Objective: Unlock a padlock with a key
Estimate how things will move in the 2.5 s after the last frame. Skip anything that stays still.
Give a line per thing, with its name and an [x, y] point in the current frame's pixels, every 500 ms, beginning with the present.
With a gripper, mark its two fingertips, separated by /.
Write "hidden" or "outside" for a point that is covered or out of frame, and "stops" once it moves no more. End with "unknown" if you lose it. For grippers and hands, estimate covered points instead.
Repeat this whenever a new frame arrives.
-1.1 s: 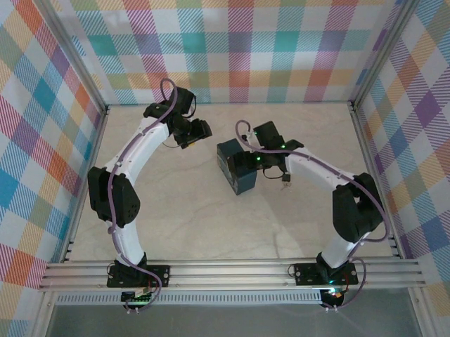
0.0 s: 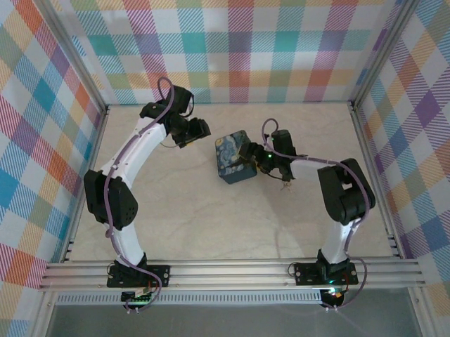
blue painted tin box: [236, 157] [234, 145] [233, 136] stops
robot's left gripper: [191, 139]/[205, 134] [190, 137]/[203, 133] [187, 136]/[201, 132] [166, 145]/[184, 143] [141, 171]/[157, 169] [145, 164]/[164, 164]
robot's right gripper: [239, 151]/[252, 160] [240, 128]/[251, 138] [239, 131]/[256, 138] [269, 144]/[292, 145] [299, 156]/[323, 156] [300, 163]/[323, 164]

